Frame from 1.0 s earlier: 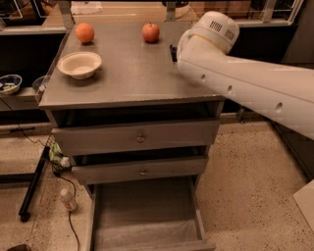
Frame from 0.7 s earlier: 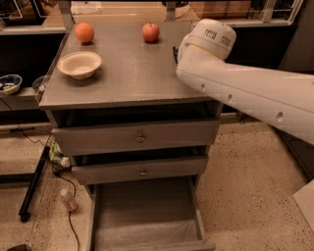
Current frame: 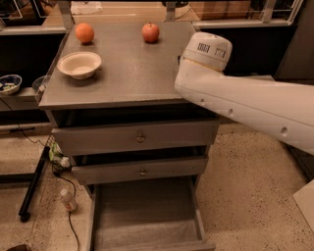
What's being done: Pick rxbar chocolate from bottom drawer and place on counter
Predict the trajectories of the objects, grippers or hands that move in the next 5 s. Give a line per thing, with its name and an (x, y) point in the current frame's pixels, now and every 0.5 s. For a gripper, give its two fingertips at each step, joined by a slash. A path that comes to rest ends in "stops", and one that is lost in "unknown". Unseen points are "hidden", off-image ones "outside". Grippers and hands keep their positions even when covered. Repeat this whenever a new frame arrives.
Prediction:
dark chocolate rxbar: (190, 64) (191, 69) (190, 64) (189, 60) hidden (192, 77) (192, 75) stops
robot gripper: (192, 61)/(192, 67) (193, 66)/(193, 72) (192, 61)/(192, 67) (191, 60)/(191, 66) (192, 68)/(191, 74) (192, 73)/(191, 79) (192, 71)/(191, 77) (192, 69)/(190, 75) stops

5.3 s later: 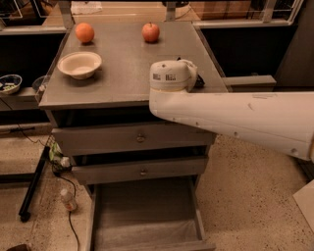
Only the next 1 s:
robot gripper: (191, 72)/(187, 76) (193, 68)/(185, 78) (199, 57)/(178, 84)

